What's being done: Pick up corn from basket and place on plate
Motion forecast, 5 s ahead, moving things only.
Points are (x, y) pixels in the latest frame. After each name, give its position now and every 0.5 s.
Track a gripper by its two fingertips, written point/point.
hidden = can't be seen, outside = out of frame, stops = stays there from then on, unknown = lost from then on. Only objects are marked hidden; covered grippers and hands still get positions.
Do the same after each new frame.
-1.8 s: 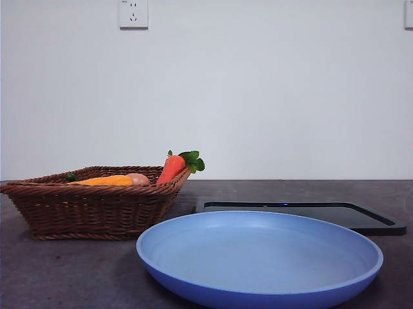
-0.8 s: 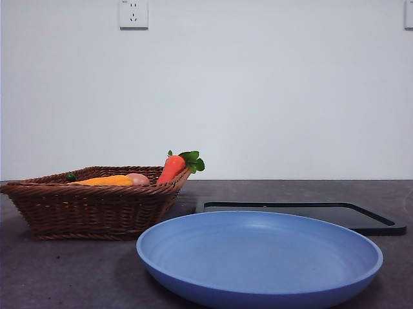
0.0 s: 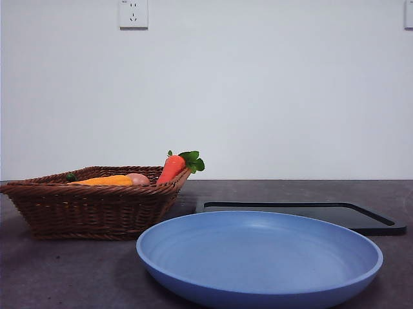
orange corn cob: (103, 187) (103, 187) (103, 187) (103, 187) (103, 187) (103, 188) (97, 187) (101, 131) (151, 69) (204, 109) (227, 119)
blue plate: (259, 259) (259, 259) (259, 259) (266, 209) (275, 113) (282, 51) (284, 55) (277, 87) (248, 130) (226, 134) (227, 135)
left gripper: outside outside outside outside outside (99, 176)/(133, 177) (105, 191)/(136, 192) (118, 129)/(147, 129) (171, 58)/(205, 56) (224, 96)/(265, 99) (226, 105)/(276, 101)
right gripper: outside (335, 166)/(369, 186) (328, 242)/(339, 249) (330, 185)/(339, 192) (346, 104)/(355, 112) (358, 52)/(365, 60) (360, 55)/(368, 62) (351, 81)/(358, 87) (319, 125)/(325, 129) (299, 136)/(305, 140) (301, 138)/(306, 142)

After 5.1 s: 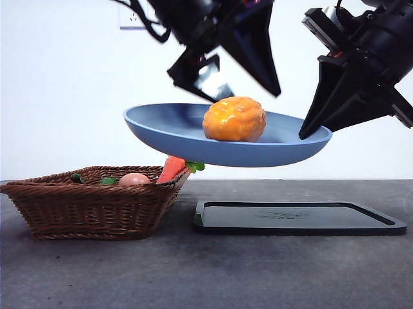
orange corn cob: (234, 120) (265, 125) (276, 173) (284, 193) stops
blue plate: (228, 135) (263, 137) (275, 180) (284, 200) (288, 204) stops
left gripper: (227, 105)/(277, 96) (190, 0)/(220, 18) outside outside outside outside outside outside outside outside outside
right gripper: (301, 138)/(307, 142) (329, 139)/(334, 143) (333, 181)/(338, 184) (339, 200)/(343, 203) (338, 202)/(351, 208) (347, 164)/(366, 171) (360, 84)/(380, 95) (387, 0)/(404, 9) outside outside outside

